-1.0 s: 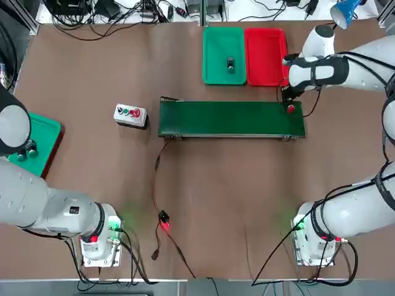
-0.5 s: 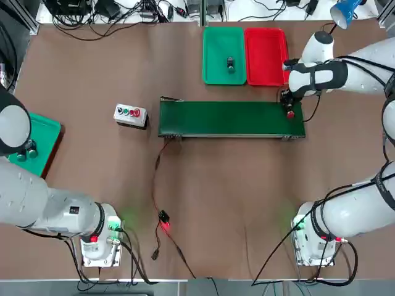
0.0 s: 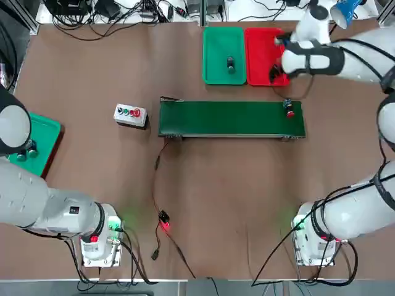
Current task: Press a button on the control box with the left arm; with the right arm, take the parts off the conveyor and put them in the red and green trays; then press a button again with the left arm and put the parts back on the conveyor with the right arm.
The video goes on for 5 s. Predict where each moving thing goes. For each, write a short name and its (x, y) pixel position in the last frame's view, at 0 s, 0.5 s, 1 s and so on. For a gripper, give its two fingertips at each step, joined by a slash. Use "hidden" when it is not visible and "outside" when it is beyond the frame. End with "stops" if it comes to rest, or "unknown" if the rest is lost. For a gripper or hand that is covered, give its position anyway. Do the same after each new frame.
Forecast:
green push-button part: (231, 65) (231, 65) (231, 65) hidden hidden hidden hidden hidden (235, 54) (235, 66) (220, 91)
right gripper: (272, 82)/(281, 80) (243, 55)/(252, 55) (228, 55)/(238, 55) (226, 64)/(236, 64) (227, 64)/(236, 64) (227, 65)/(236, 65) (228, 65)/(234, 65) (227, 64)/(234, 64) (230, 59)/(237, 57) (230, 68)/(238, 66) (216, 90)/(224, 89)

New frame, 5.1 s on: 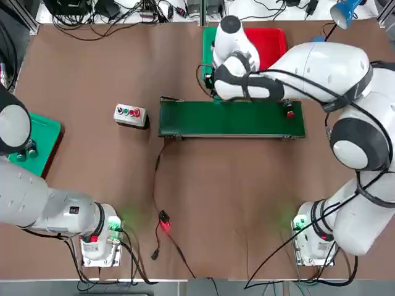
green push-button part: (217, 96) (209, 106) stops
right gripper: (212, 94)/(220, 93) (206, 104)/(213, 104) (206, 105)/(213, 105) (206, 106)/(214, 105) (229, 44)/(238, 44) outside outside outside outside outside outside

